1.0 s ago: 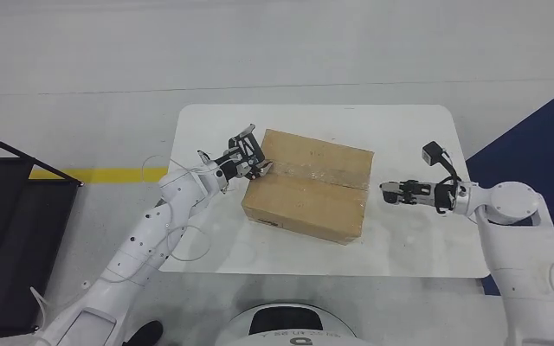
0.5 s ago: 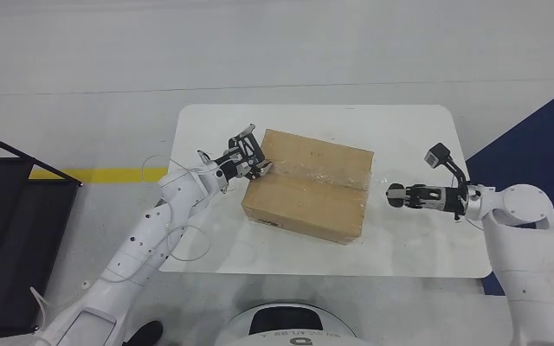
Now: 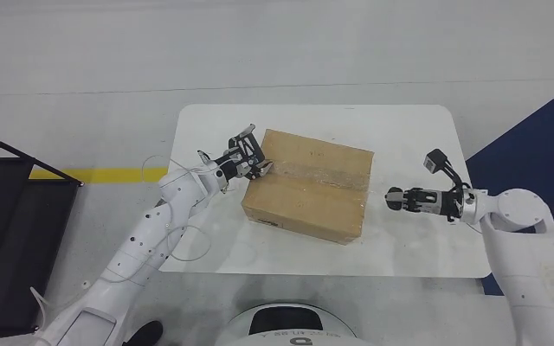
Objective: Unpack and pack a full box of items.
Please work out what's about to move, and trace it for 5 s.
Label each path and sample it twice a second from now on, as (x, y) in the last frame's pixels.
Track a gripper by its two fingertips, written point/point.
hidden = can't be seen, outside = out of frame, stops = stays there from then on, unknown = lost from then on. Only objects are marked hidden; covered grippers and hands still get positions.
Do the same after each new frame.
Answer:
robot's left gripper: (250, 123)/(274, 168) (250, 123)/(274, 168) (250, 123)/(274, 168) (250, 123)/(274, 168) (250, 123)/(275, 168) (245, 120)/(272, 166) (240, 119)/(268, 165) (239, 119)/(267, 165) (239, 119)/(267, 165) (244, 123)/(270, 169) (247, 120)/(272, 165)
robot's right gripper: (384, 196)/(384, 196) (378, 183)/(380, 195) (392, 175)/(388, 191) (376, 182)/(376, 189) (387, 187)/(387, 187) (381, 184)/(382, 190) (376, 182)/(376, 186) (382, 190)/(382, 190) stops

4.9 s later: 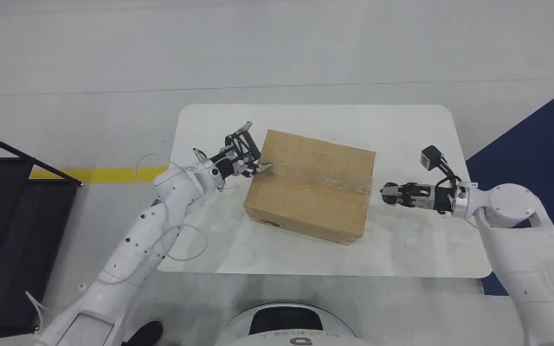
robot's right gripper: (380, 190)/(380, 191) (382, 187)/(383, 190) (419, 164)/(411, 185) (336, 181)/(344, 186) (305, 164)/(305, 165) (313, 168)/(313, 168) (342, 170)/(343, 170) (356, 172)/(356, 172) (350, 180)/(350, 181) (330, 179)/(330, 179) (355, 178)/(356, 179)

